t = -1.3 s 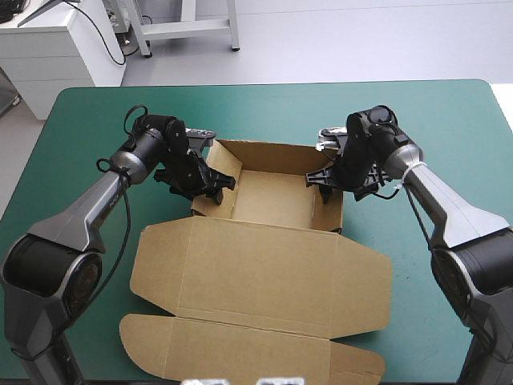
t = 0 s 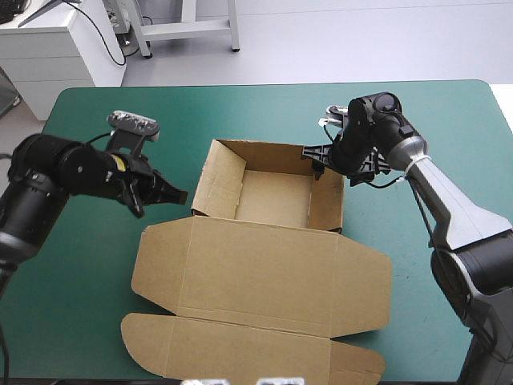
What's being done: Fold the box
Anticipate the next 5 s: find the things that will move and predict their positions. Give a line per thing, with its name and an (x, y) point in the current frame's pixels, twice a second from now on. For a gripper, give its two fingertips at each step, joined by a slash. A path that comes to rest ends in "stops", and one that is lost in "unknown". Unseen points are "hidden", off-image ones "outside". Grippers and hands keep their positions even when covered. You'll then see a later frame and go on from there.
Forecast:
brown cardboard box: (258, 269) (258, 269) (258, 269) (251, 265) (350, 204) (398, 209) (438, 224) stops
left gripper: (186, 197)/(159, 175) (156, 276)/(141, 246) (131, 330)/(122, 280) (129, 338)/(118, 287) (123, 346)/(114, 292) (121, 346)/(112, 290) (121, 345)/(111, 288) (123, 345)/(115, 289) (127, 350)/(122, 296) (125, 383)/(109, 313) (117, 383)/(106, 322)
right gripper: (317, 179)/(353, 185) (308, 187)/(347, 190) (318, 208)/(352, 215) (327, 208)/(337, 210) (427, 151)/(435, 153) (473, 169)/(477, 171) (511, 196)/(511, 200) (511, 173)/(511, 184) (483, 99)/(511, 85) (392, 251)/(407, 202) (409, 336)/(425, 266)

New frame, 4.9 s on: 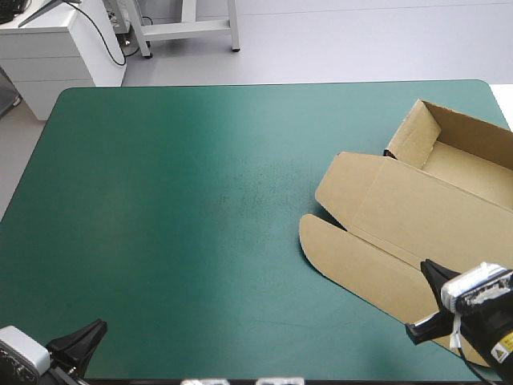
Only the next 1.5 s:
left gripper: (116, 383)/(105, 322) (120, 383)/(111, 322) (125, 383)/(111, 318) (128, 383)/(111, 315)
right gripper: (408, 331)/(424, 262) (413, 357)/(429, 285) (411, 358)/(427, 286) (410, 358)/(426, 288)

